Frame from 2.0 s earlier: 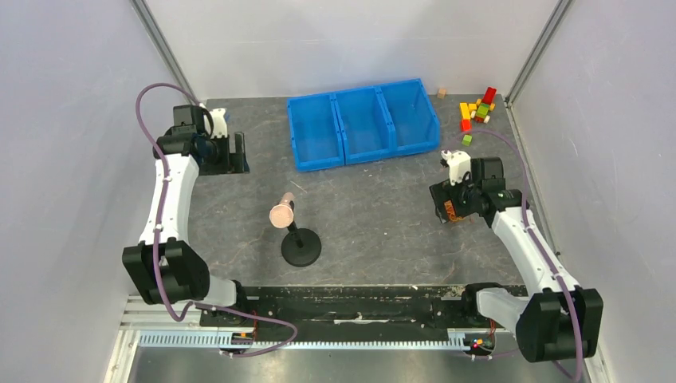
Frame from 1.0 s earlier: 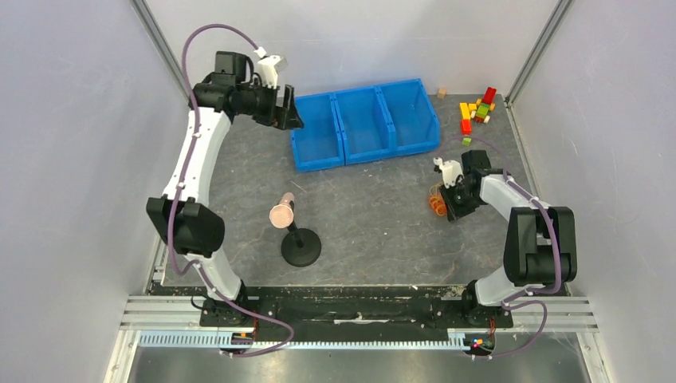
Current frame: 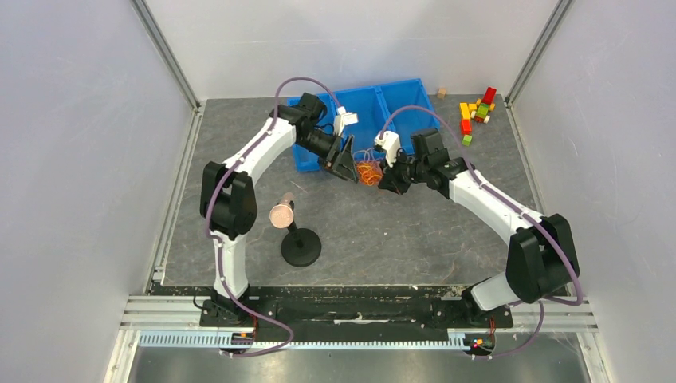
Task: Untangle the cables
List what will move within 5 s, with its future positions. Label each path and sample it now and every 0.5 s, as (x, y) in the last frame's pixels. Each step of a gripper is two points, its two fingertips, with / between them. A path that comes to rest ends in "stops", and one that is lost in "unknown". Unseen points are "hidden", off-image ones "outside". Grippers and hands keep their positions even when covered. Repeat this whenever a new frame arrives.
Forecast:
yellow cable: (369, 171) (370, 182) (390, 192) (374, 192) (363, 188) (368, 188) (378, 182) (382, 180) (376, 183) (372, 188) (370, 200)
thin pink cable: (369, 167) (370, 180) (389, 191) (373, 191) (361, 188) (367, 188) (380, 184) (390, 187) (393, 197) (396, 207) (403, 213)
orange tangled cable bundle: (369, 173) (370, 184) (391, 194) (374, 194) (363, 191) (368, 191) (386, 192) (406, 199) (417, 210) (427, 220) (426, 222)
robot's left gripper: (348, 179)/(357, 181) (358, 189)/(358, 189) (352, 174)/(359, 174) (373, 189)/(374, 189) (360, 176)/(360, 176) (374, 175)/(374, 175) (369, 167)/(369, 167) (340, 150)/(340, 150) (315, 128)/(315, 128) (346, 165)/(346, 165) (350, 190)/(356, 206)
robot's right gripper: (378, 185)/(379, 185) (379, 199)/(379, 199) (400, 209)/(400, 209) (388, 203)/(388, 203) (404, 221)/(413, 201) (369, 204)/(380, 186) (388, 195)/(388, 195) (434, 219)/(435, 218) (459, 231)/(459, 231) (447, 224)/(461, 208) (412, 209)/(424, 192)

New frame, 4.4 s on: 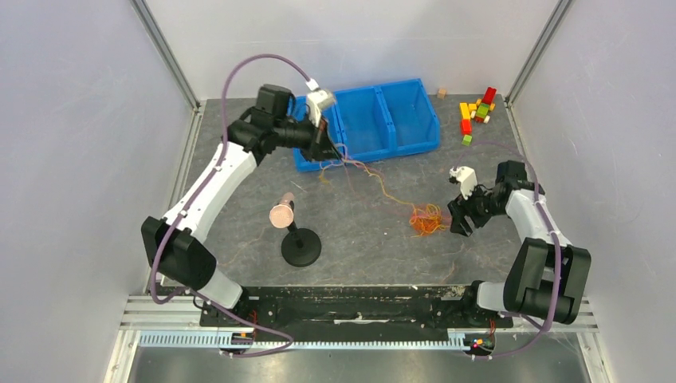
yellow cable: (372, 186) (370, 198) (368, 211) (368, 216) (368, 216) (367, 214) (362, 205) (346, 175) (314, 131) (271, 46) (291, 82)
thin pink cable: (395, 206) (402, 212) (410, 218) (413, 220) (413, 220) (413, 220) (415, 217) (415, 208) (409, 198) (420, 199) (420, 197)
orange tangled cable bundle: (427, 220) (426, 221) (425, 223) (425, 223) (425, 223) (426, 223) (431, 220) (435, 216) (441, 213) (446, 210) (449, 209)
robot's left gripper: (342, 157)/(342, 157) (351, 190)/(356, 204) (337, 179)/(344, 195) (328, 184)/(335, 199) (325, 199)/(330, 214) (324, 206)/(330, 222) (325, 202)/(325, 202) (298, 135)/(298, 135) (268, 66)/(268, 66) (228, 10)/(228, 10) (252, 24)/(252, 24)
robot's right gripper: (450, 229)/(463, 214) (415, 209)/(428, 192) (411, 213)/(425, 199) (417, 222)/(432, 209) (419, 223)/(433, 211) (419, 224)/(434, 212) (428, 220)/(435, 214) (434, 216)/(436, 215) (441, 214)/(443, 213) (447, 211)/(449, 210) (451, 208)/(452, 207)

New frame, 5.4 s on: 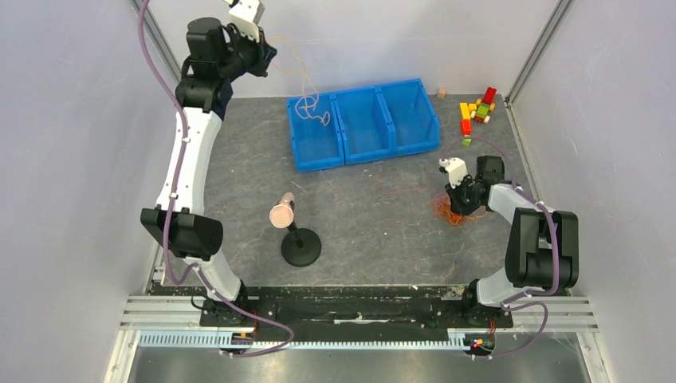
yellow cable: (304, 90) (316, 122) (317, 135) stops
thin pink cable: (422, 198) (425, 201) (408, 203) (399, 203) (399, 201) (398, 199) (386, 173) (366, 128) (348, 96) (299, 73) (255, 41)
orange tangled cable bundle: (452, 211) (451, 216) (432, 216) (419, 212) (415, 208) (417, 209) (429, 214) (444, 220) (450, 223) (453, 226) (456, 231)
robot's left gripper: (275, 50)/(275, 50) (298, 79)/(298, 79) (301, 101)/(315, 113) (367, 171)/(370, 182) (378, 185)/(384, 195) (383, 195)/(383, 195) (341, 135)/(341, 135) (318, 73)/(318, 73) (278, 10)/(278, 10) outside outside
robot's right gripper: (453, 210)/(454, 210) (450, 217)/(451, 216) (426, 218)/(426, 217) (413, 208)/(414, 207) (409, 206)/(410, 205) (409, 204)/(410, 203) (421, 217)/(422, 216) (440, 225)/(442, 223) (444, 227)/(450, 221) (450, 227)/(460, 217) (457, 233)/(471, 219)

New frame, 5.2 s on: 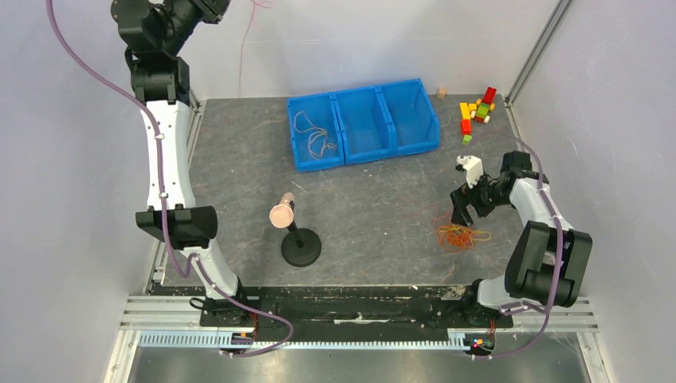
thin pink cable: (249, 26) (293, 53) (361, 57) (365, 64) (360, 75) (357, 117) (375, 126) (382, 126) (380, 130) (389, 131) (400, 132)
orange tangled cable bundle: (457, 234) (453, 229) (444, 224) stops
robot's left gripper: outside outside (357, 13)/(357, 13) (365, 19)/(365, 19) (338, 10)/(338, 10) (331, 116)/(331, 116) (346, 141)/(346, 141) (343, 100)/(353, 116) (391, 111)/(398, 125) (415, 135)/(420, 151) (409, 136)/(409, 136)
robot's right gripper: (452, 220)/(470, 205) (434, 186)/(452, 169) (376, 142)/(392, 117) (333, 126)/(349, 104) (336, 123)/(336, 123) (399, 72)/(400, 72) (403, 70)/(404, 69) (399, 88)/(399, 88) (386, 95)/(386, 95) (382, 86)/(382, 86) (412, 69)/(413, 69)

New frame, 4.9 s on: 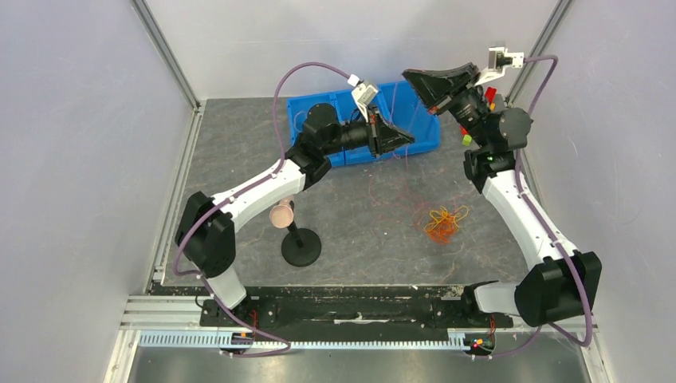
thin pink cable: (404, 132) (372, 130) (387, 120) (391, 122) (387, 127) (382, 131) (382, 138) (386, 136) (385, 130) stops
robot's left gripper: (413, 137)/(413, 137) (385, 110)/(385, 110) (398, 77)/(398, 77) (379, 83)/(385, 92) (378, 109)/(383, 125) (384, 107)/(387, 126) (392, 108)/(393, 119) (386, 94)/(386, 94) (380, 97)/(381, 98) (389, 107)/(391, 123) (389, 114)/(389, 114)
robot's right gripper: (406, 70)/(406, 70) (425, 130)/(425, 130) (399, 141)/(399, 141) (401, 98)/(402, 98) (397, 96)/(397, 96) (388, 103)/(389, 102) (390, 90)/(390, 90) (407, 93)/(407, 93) (398, 105)/(398, 105) (390, 104)/(390, 104) (403, 86)/(403, 85)

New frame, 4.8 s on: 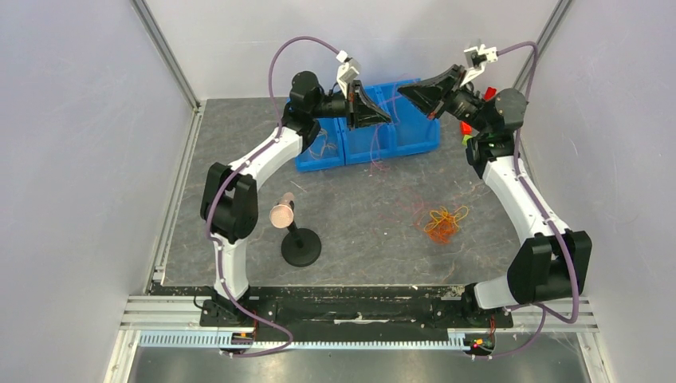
thin pink cable: (386, 127) (391, 127) (387, 124) (380, 122) (371, 119) (362, 119) (360, 127) (360, 132) stops
orange tangled cable bundle: (444, 224) (444, 224) (444, 224) (444, 224) (444, 224) (444, 224) (444, 224) (444, 224) (444, 224) (430, 211) (411, 194)
robot's left gripper: (390, 118)/(390, 118) (391, 104)/(393, 119) (409, 122)/(410, 124) (385, 108)/(385, 108) (389, 90)/(389, 90) (376, 94)/(376, 94) (362, 96)/(364, 101) (348, 95)/(359, 111) (328, 85)/(343, 102) (332, 124)/(345, 138) (372, 161)/(378, 177)
robot's right gripper: (399, 87)/(399, 87) (402, 86)/(402, 85) (398, 82)/(398, 81) (420, 97)/(420, 97) (378, 130)/(379, 129) (410, 131)/(428, 124) (414, 139)/(432, 131) (419, 156)/(441, 145) (433, 200)/(454, 185) (431, 216)/(431, 216) (407, 175)/(407, 175)

